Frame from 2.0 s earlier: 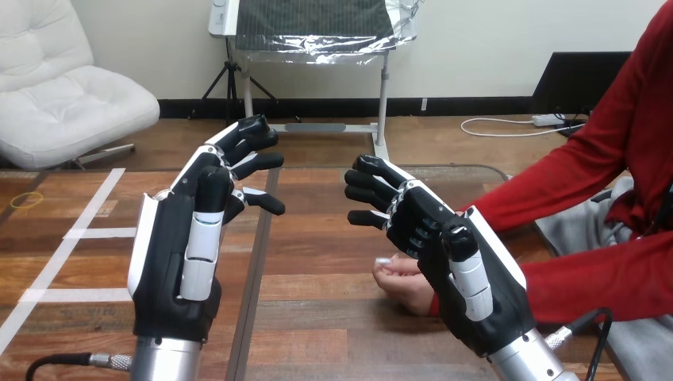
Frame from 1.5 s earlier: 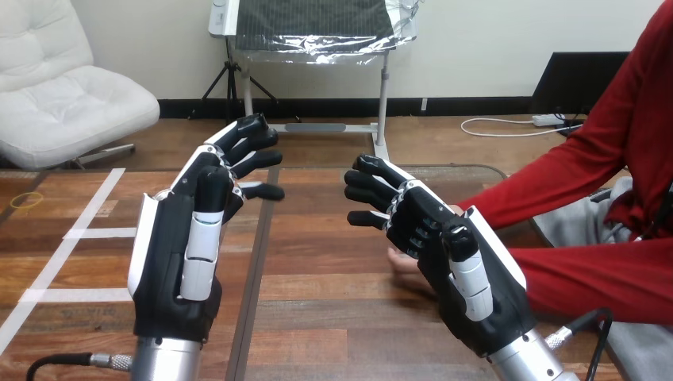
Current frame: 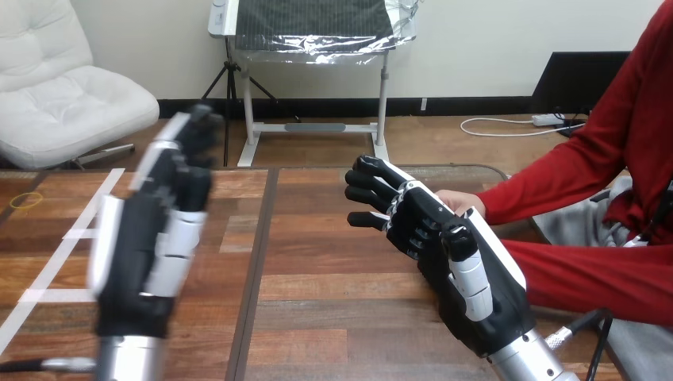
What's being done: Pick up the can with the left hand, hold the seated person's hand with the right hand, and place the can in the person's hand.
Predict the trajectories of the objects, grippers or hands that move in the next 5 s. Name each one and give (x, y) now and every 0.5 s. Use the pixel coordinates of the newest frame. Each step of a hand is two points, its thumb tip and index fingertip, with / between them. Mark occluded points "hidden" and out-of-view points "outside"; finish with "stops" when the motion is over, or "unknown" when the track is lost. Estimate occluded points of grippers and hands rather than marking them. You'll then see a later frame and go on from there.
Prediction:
left robot hand: (198, 170)/(206, 108) (167, 158)/(159, 95) (136, 146)/(111, 81) (136, 142)/(93, 76) (152, 145)/(96, 80) (162, 146)/(99, 83) (171, 147)/(103, 87) (180, 151)/(110, 94) (189, 154)/(116, 101) (198, 156)/(126, 107) (203, 159)/(131, 115)
human hand on the right: (423, 196)/(419, 208) (410, 185)/(406, 198) (398, 175)/(394, 187) (390, 169)/(387, 182) (388, 169)/(385, 182) (391, 171)/(387, 183) (394, 172)/(391, 185) (397, 173)/(394, 185) (400, 173)/(396, 186) (396, 169)/(391, 181) (393, 168)/(388, 179)

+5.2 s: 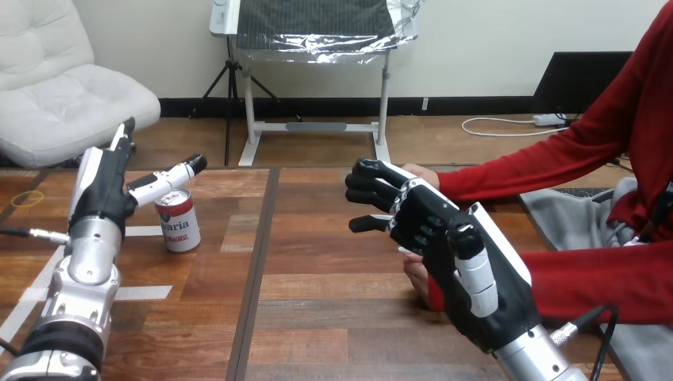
left robot hand: (203, 160)/(131, 120) (205, 170)/(128, 137) (207, 183)/(128, 149) (208, 189)/(128, 156) (208, 202)/(131, 159) (207, 215)/(133, 163) (206, 227)/(136, 166) (205, 227)/(136, 166) (206, 229)/(141, 172) (209, 232)/(150, 180) (214, 228)/(162, 182)

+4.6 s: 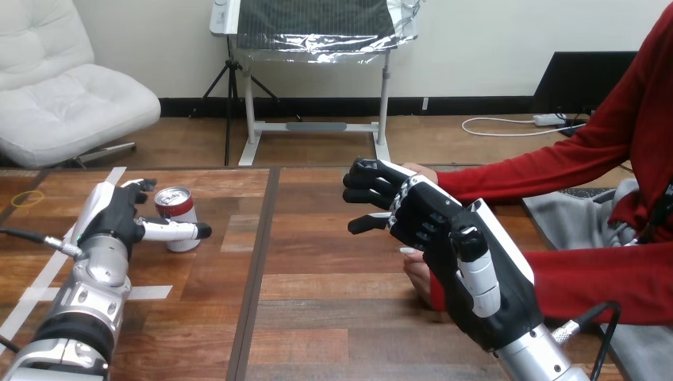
red and white drink can: (178, 220) (181, 219) (183, 219) (183, 219) (183, 219) (183, 219) (183, 219) (183, 219) (183, 219) (186, 219) (193, 221)
left robot hand: (210, 231)/(155, 182) (215, 228)/(163, 181) (218, 225)/(170, 179) (220, 218)/(170, 172) (223, 207)/(171, 156) (224, 208)/(172, 155) (227, 209)/(176, 157) (232, 215)/(184, 159) (234, 219)/(192, 164) (236, 224)/(198, 173) (236, 219)/(198, 168)
right robot hand: (468, 232)/(353, 165) (469, 232)/(353, 165) (470, 232)/(352, 165) (471, 233)/(352, 165) (472, 232)/(353, 165) (474, 231)/(354, 164) (474, 229)/(354, 162) (477, 232)/(355, 163) (481, 232)/(351, 169) (487, 232)/(350, 167) (490, 233)/(350, 165)

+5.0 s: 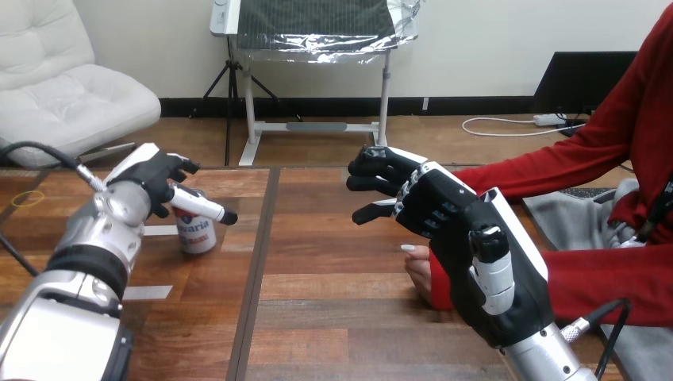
left robot hand: (236, 219)/(198, 168) (239, 220)/(204, 170) (238, 219)/(203, 170) (236, 223)/(201, 172) (234, 223)/(196, 169) (236, 212)/(192, 152) (237, 206)/(191, 147) (238, 204)/(189, 148) (240, 206)/(193, 154) (242, 211)/(199, 163) (241, 217)/(200, 168)

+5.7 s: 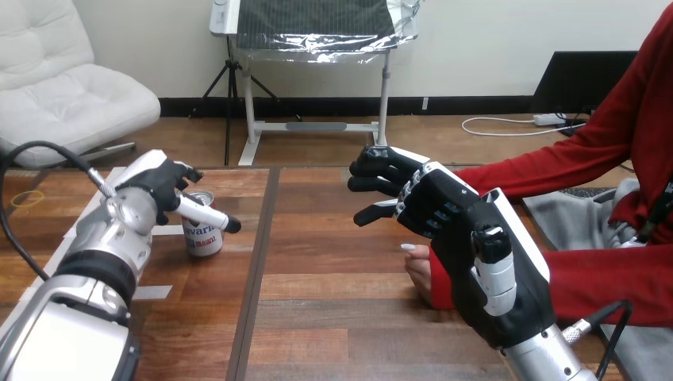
red and white drink can: (200, 224) (200, 224) (200, 224) (200, 224) (200, 224) (200, 226) (202, 228) (207, 233) (211, 238) stops
left robot hand: (240, 226)/(201, 176) (241, 234)/(200, 182) (243, 235)/(201, 182) (243, 234)/(200, 180) (241, 239)/(200, 184) (237, 243)/(202, 188) (234, 246)/(203, 192) (232, 243)/(205, 197) (229, 241)/(207, 204) (228, 240)/(206, 208) (228, 240)/(205, 209)

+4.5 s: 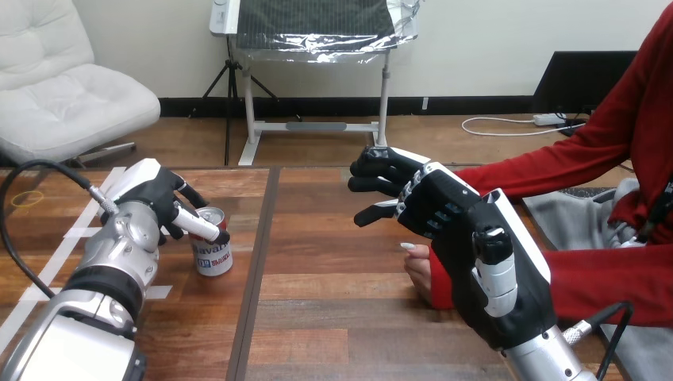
red and white drink can: (210, 241) (209, 241) (207, 241) (206, 240) (205, 240) (207, 239) (214, 228) (226, 212) (236, 211) (241, 225) (241, 219)
left robot hand: (228, 240)/(206, 208) (228, 240)/(205, 209) (226, 240)/(203, 209) (225, 240)/(202, 209) (225, 240)/(202, 209) (227, 239)/(202, 207) (233, 227)/(207, 195) (244, 212)/(218, 179) (254, 212)/(227, 177) (259, 226)/(233, 191) (259, 219)/(231, 184)
right robot hand: (494, 234)/(352, 166) (492, 235)/(350, 167) (489, 235)/(348, 168) (489, 235)/(348, 168) (489, 235)/(348, 168) (470, 232)/(355, 170) (445, 220)/(378, 174) (430, 218)/(397, 170) (429, 225)/(410, 178) (433, 243)/(433, 195) (437, 264)/(437, 209)
human hand on the left: (402, 245)/(405, 261) (402, 245)/(405, 261) (402, 245)/(405, 261) (402, 245)/(405, 261) (402, 246)/(405, 261) (402, 247)/(405, 262) (402, 249)/(404, 264) (399, 254)/(401, 269) (393, 261)/(395, 273) (388, 260)/(390, 273) (384, 260)/(387, 273)

